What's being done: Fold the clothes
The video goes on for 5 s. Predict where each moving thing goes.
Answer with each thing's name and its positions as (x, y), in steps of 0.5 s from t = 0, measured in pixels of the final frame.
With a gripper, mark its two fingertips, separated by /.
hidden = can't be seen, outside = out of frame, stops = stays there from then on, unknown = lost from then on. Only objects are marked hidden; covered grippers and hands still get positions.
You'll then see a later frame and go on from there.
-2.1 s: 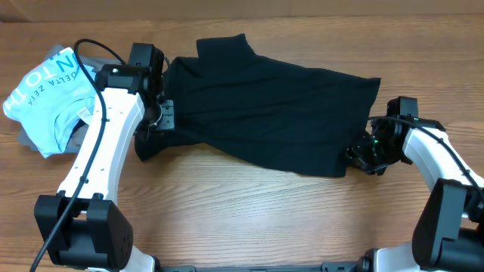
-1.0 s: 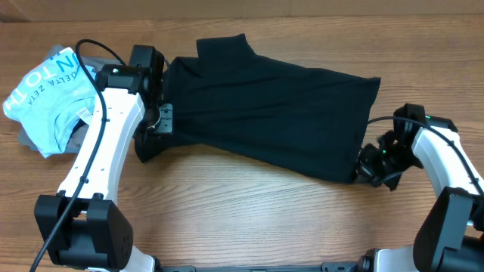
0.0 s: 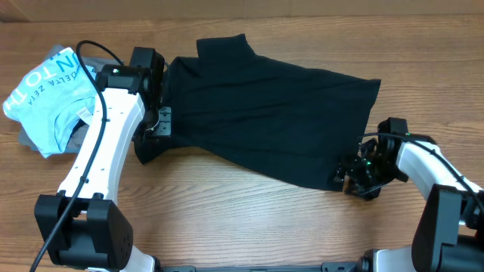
black t-shirt: (265, 111) (266, 114) (261, 104) (262, 106) (265, 110) (265, 106) (287, 32) (286, 77) (286, 107) (286, 116) (286, 122)
robot's left gripper: (150, 138)/(150, 138) (149, 143)/(149, 143) (145, 134)/(145, 134) (121, 107)/(122, 107) (42, 120)/(42, 120) outside (112, 21)/(113, 21) (167, 103)/(168, 103) (174, 174)/(174, 174) (173, 191)/(177, 191) (162, 166)/(179, 167)
robot's right gripper: (329, 180)/(344, 192) (341, 197)/(341, 197) (358, 156)/(358, 156) (396, 118)/(396, 118) (441, 121)/(441, 121) (420, 9)/(420, 9) (466, 24)/(466, 24) (391, 126)/(391, 126) (381, 171)/(381, 171) (394, 183)/(394, 183) (391, 167)/(413, 189)

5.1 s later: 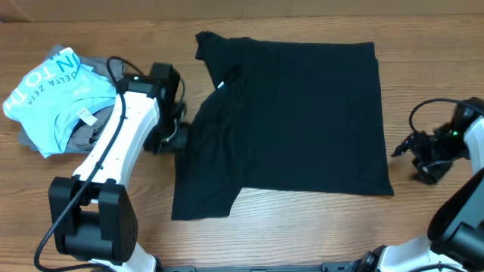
black t-shirt: (286, 123) (286, 123) (272, 122) (263, 123) (278, 129) (291, 132) (291, 132) (277, 134) (277, 134) (277, 134) (272, 133)
robot's left gripper: (165, 151)/(184, 151) (190, 129)/(198, 129) (160, 151)/(161, 151) (143, 143)/(163, 138) (138, 125)/(164, 120) (172, 109)/(177, 108) (181, 132)/(182, 132) (154, 134)/(163, 132) (165, 115)/(178, 112) (190, 105)/(190, 105) (193, 103)/(193, 103)
robot's right gripper: (390, 155)/(408, 175) (358, 131)/(371, 144) (361, 125)/(375, 137) (364, 137)/(370, 142) (390, 156)/(391, 157) (410, 125)/(413, 130) (401, 121)/(404, 125) (385, 120)/(390, 125) (371, 141)/(375, 146) (373, 134)/(378, 140) (381, 115)/(387, 121)

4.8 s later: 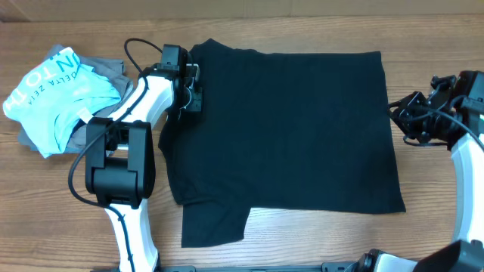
black t-shirt: (277, 134) (261, 129) (250, 125) (251, 125) (253, 125) (259, 124) (267, 123) (276, 121) stops
robot's left gripper: (195, 107)/(195, 107) (174, 89)/(174, 89) (170, 93)/(172, 93) (154, 59)/(164, 58) (150, 74)/(161, 73) (148, 75)/(160, 75) (142, 91)/(157, 90) (155, 131)/(169, 129) (213, 178)/(227, 185) (210, 213)/(231, 228) (207, 223)/(218, 233)
robot's right gripper: (384, 110)/(389, 116) (378, 117)/(384, 122) (355, 118)/(357, 120) (354, 120)/(354, 120) (359, 115)/(359, 115) (372, 106)/(372, 106) (370, 95)/(380, 105) (385, 88)/(401, 102) (381, 102)/(397, 117) stops

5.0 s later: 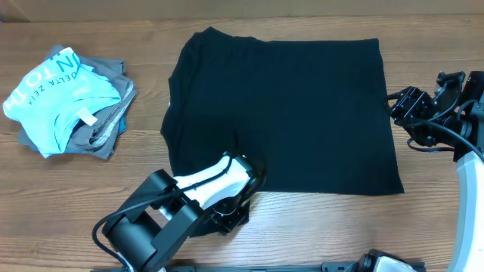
black t-shirt: (278, 121) (278, 122) (277, 121) (276, 121) (277, 121) (280, 118) (280, 109) (280, 103) stops
robot's left gripper: (206, 223)/(220, 234) (208, 232)/(209, 232) (206, 213)/(206, 213) (204, 205)/(205, 205) (204, 205)/(204, 205) (197, 202)/(198, 202) (192, 166)/(192, 166) (191, 128)/(192, 129) (185, 127)/(185, 127) (190, 129)/(190, 130) (193, 127)/(194, 129)
robot's right gripper: (381, 102)/(397, 118) (382, 111)/(400, 129) (392, 157)/(405, 176) (380, 184)/(389, 200) (382, 195)/(382, 195) (392, 185)/(392, 185) (391, 168)/(391, 168) (391, 155)/(391, 155) (386, 136)/(386, 137) (388, 127)/(389, 128) (386, 114)/(389, 120)

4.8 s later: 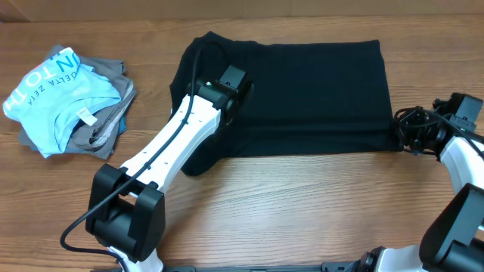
robot's left gripper: (193, 128)/(193, 128) (186, 121)/(198, 134) (179, 125)/(197, 139) (181, 131)/(196, 139) (179, 134)/(193, 138) (187, 147)/(188, 147) (182, 122)/(182, 122) (179, 98)/(180, 98) (182, 80)/(182, 80) (185, 74)/(185, 74) (185, 72)/(192, 74)
robot's right gripper: (390, 121)/(391, 123) (385, 108)/(396, 125) (381, 125)/(391, 144) stops

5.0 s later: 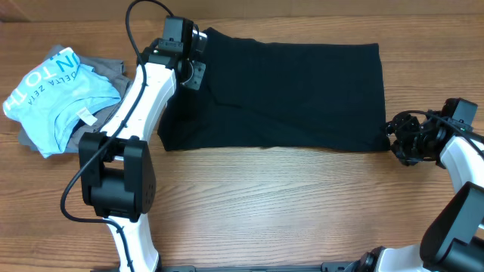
robot's left gripper: (185, 72)/(192, 74) (163, 111)/(185, 114) (172, 134)/(188, 131) (173, 119)/(177, 119) (166, 130)/(182, 128) (166, 137)/(184, 134) stops
robot's right gripper: (380, 128)/(390, 146) (380, 129)/(391, 148) (380, 130)/(391, 149) (380, 130)/(391, 149) (384, 126)/(395, 141) (366, 117)/(380, 128) (367, 114)/(382, 123) (366, 114)/(382, 122) (370, 108)/(384, 115) (371, 113)/(379, 117) (379, 109)/(380, 110)

